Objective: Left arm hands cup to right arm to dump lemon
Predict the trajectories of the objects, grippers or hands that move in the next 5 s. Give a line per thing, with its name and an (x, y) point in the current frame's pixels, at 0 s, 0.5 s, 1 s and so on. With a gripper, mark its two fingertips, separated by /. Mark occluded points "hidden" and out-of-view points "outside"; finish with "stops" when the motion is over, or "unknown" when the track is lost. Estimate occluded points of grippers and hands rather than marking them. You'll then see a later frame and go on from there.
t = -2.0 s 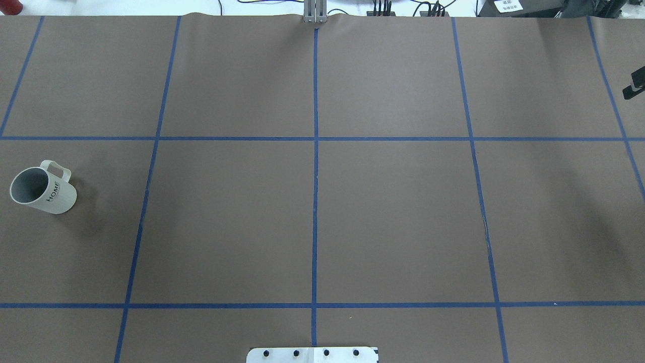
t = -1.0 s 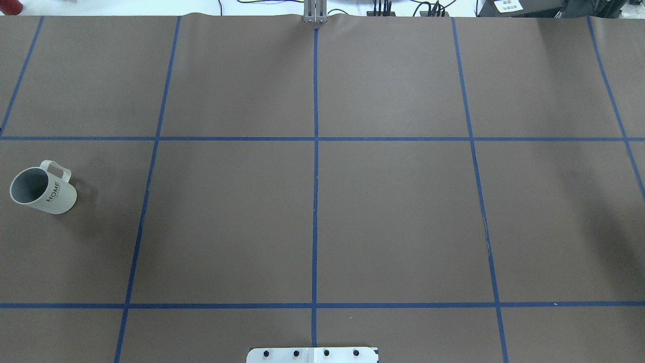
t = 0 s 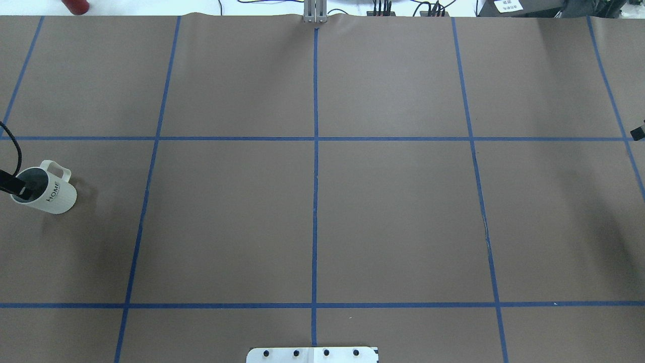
white mug: (44, 188) (62, 179) (117, 155) (213, 121) (289, 115) (328, 102) (344, 75) (346, 66) (349, 73) (355, 85) (362, 97)
yellow lemon: hidden hidden hidden hidden (290, 122) (327, 108) (341, 81) hidden hidden hidden hidden
robot's left gripper: (5, 192)/(31, 198) (35, 193)/(37, 193) (85, 152)/(87, 152) (189, 130)/(190, 129) (275, 124)/(277, 123) (329, 105)/(331, 104) (333, 82)/(335, 81) (328, 76)/(330, 75) (334, 77)/(336, 76) (341, 97)/(343, 96) (346, 107)/(347, 106)
robot's right gripper: (632, 139)/outside (632, 139)/outside (629, 134)/outside (601, 113)/(630, 107) (551, 90)/(580, 82) (485, 85)/(518, 72) (428, 97)/(463, 84) (385, 117)/(422, 103) (357, 137)/(395, 123) (345, 139)/(384, 126) (344, 138)/(383, 124)

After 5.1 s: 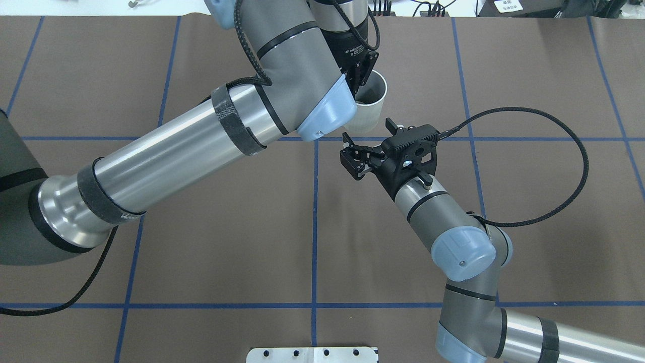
white mug: (364, 101) (370, 110) (374, 115) (375, 117) (375, 118) (380, 114) (420, 107) (525, 108) (617, 133) hidden hidden
robot's left gripper: (348, 110)/(349, 109) (353, 118)/(354, 117) (356, 125)/(358, 124) (357, 127)/(358, 126) (358, 130)/(359, 129) (349, 118)/(371, 102) (321, 78)/(362, 46) (308, 70)/(347, 38) (301, 68)/(340, 37) stops
robot's right gripper: (345, 137)/(384, 124) (347, 133)/(387, 121) (346, 132)/(386, 120) (346, 132)/(385, 120) (346, 132)/(384, 120) (346, 130)/(381, 119) (387, 124)/(421, 115) (498, 113)/(528, 113) (621, 130)/(642, 134) outside outside

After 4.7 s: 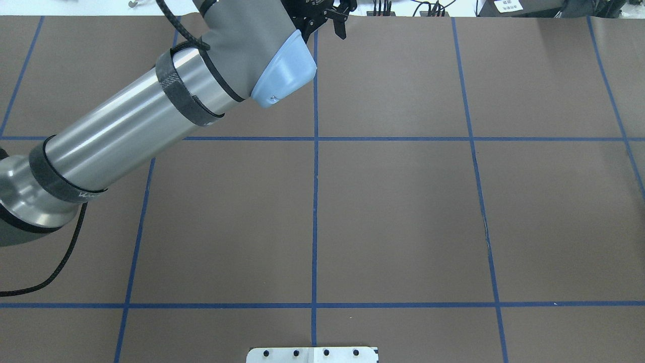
white mug: hidden hidden hidden hidden hidden hidden hidden hidden hidden (465, 94) (400, 105)
robot's right gripper: outside outside outside outside outside outside outside outside (574, 48)/(548, 80) (437, 88)/(446, 111) (365, 111)/(395, 120)

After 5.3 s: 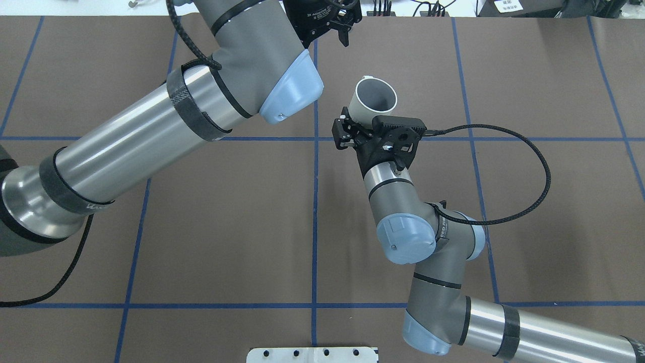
white mug: (372, 103) (363, 103) (355, 103) (348, 107) (347, 111) (348, 111) (349, 110) (351, 109) (353, 108) (350, 100) (317, 92)
robot's left gripper: (301, 70)/(342, 45) (304, 84)/(343, 62) (313, 104)/(347, 90) (324, 115)/(346, 106) (327, 115)/(343, 109) (328, 115)/(341, 110) (327, 115)/(339, 110) (329, 114)/(335, 112) (331, 113)/(332, 112) (332, 104)/(333, 103) (306, 88)/(308, 87)
robot's right gripper: (345, 112)/(380, 116) (329, 110)/(366, 109) (326, 108)/(363, 107) (325, 110)/(363, 109) (322, 114)/(360, 114) (324, 115)/(362, 115) (325, 115)/(362, 114) (327, 115)/(364, 115) (328, 117)/(370, 117) (332, 131)/(373, 130) (341, 130)/(381, 128)

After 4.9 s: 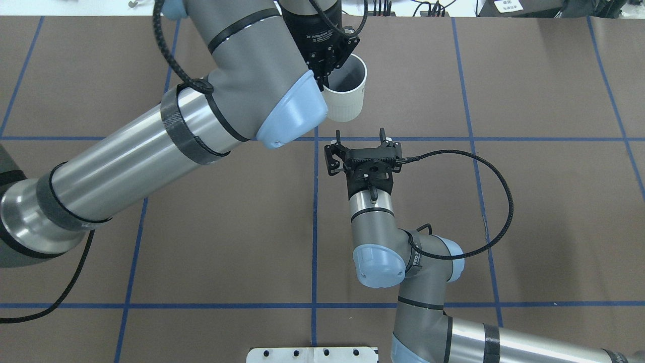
white mug: (343, 88) (254, 104) (162, 130) (96, 148) (70, 168) (61, 175) stops
robot's left gripper: (322, 88)/(323, 88) (238, 100)/(240, 100) (140, 126)/(142, 126) (68, 145)/(69, 145) (44, 164)/(46, 164) (20, 169)/(34, 170) outside/(14, 152) outside outside outside outside
robot's right gripper: (338, 135)/(378, 133) (353, 114)/(393, 108) (403, 95)/(441, 87) (467, 68)/(504, 56) (569, 65)/(606, 48) (616, 99)/outside (630, 118)/outside outside outside outside outside

